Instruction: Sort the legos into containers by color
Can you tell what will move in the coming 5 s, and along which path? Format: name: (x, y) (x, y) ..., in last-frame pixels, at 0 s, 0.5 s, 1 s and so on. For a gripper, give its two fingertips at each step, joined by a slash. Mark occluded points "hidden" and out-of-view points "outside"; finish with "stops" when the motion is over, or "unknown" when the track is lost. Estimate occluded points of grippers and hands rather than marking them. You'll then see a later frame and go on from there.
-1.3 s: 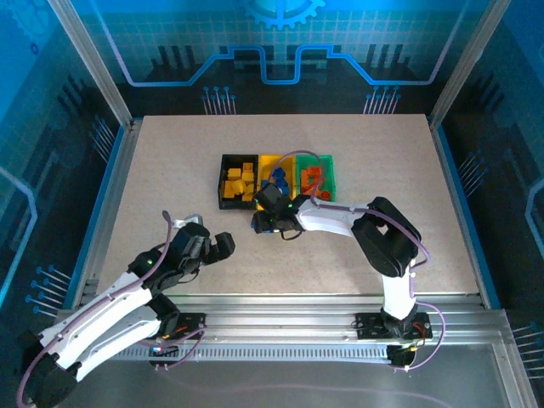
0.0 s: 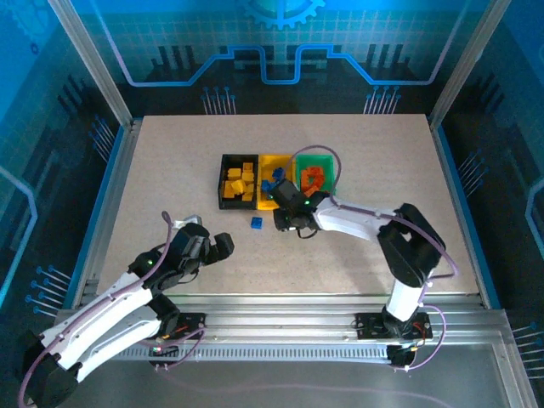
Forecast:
blue lego brick: (257, 223) hidden hidden hidden hidden hidden hidden hidden hidden (270, 188) (270, 188)
robot's left gripper: (199, 251)/(227, 241) (200, 251)/(228, 243) (221, 233)/(250, 229) (248, 222)/(267, 224) (254, 222)/(263, 223) (268, 205)/(277, 206) (268, 182)/(288, 183) (212, 172)/(244, 169) (161, 195)/(191, 189) (167, 191)/(196, 188) (170, 189)/(199, 186)
robot's right gripper: (281, 220)/(290, 218) (271, 177)/(283, 176) (276, 171)/(297, 170) (310, 187)/(331, 188) (314, 186)/(335, 187) (322, 189)/(343, 192) (327, 189)/(349, 193) (328, 188)/(358, 193) (339, 189)/(369, 197) (367, 189)/(399, 192) (354, 194)/(382, 192)

